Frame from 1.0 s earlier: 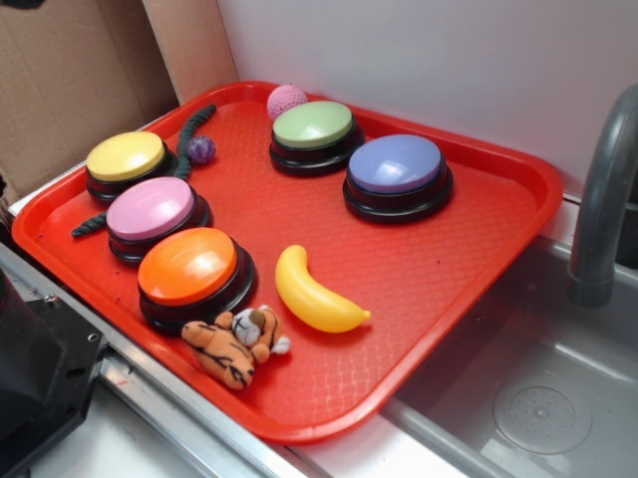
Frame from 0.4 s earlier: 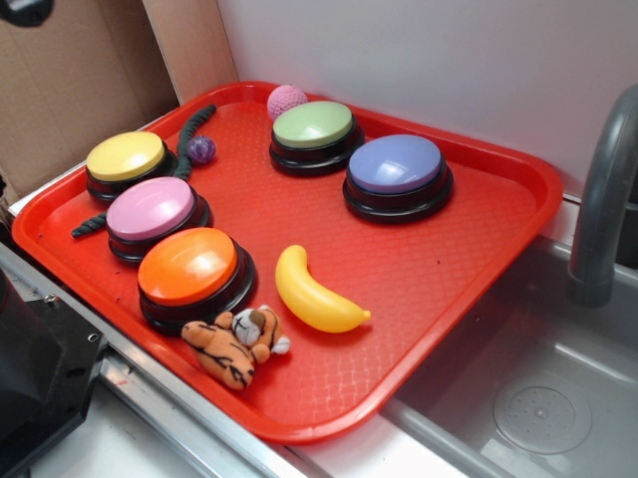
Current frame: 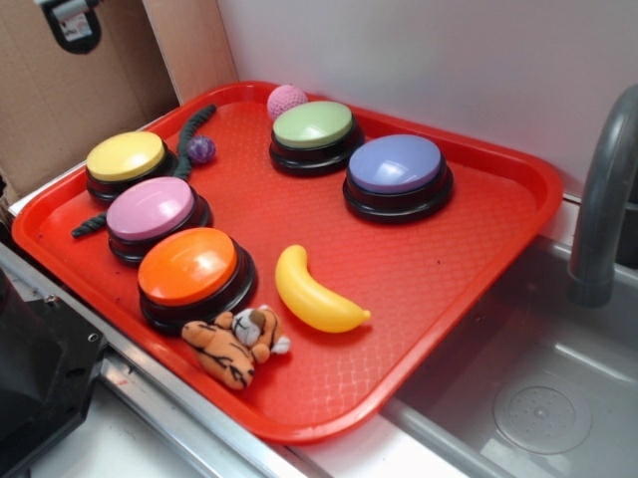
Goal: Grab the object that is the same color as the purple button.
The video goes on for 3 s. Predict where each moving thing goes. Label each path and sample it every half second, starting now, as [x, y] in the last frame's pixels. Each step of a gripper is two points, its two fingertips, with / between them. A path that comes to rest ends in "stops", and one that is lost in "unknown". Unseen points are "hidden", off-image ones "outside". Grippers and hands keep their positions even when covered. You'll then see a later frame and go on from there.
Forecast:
robot's right gripper: [78, 21]/[93, 49] [150, 45]/[155, 84] [193, 101]/[200, 139] [214, 140]/[219, 176] [217, 142]/[222, 170] [217, 145]/[223, 167] [201, 127]/[215, 141]

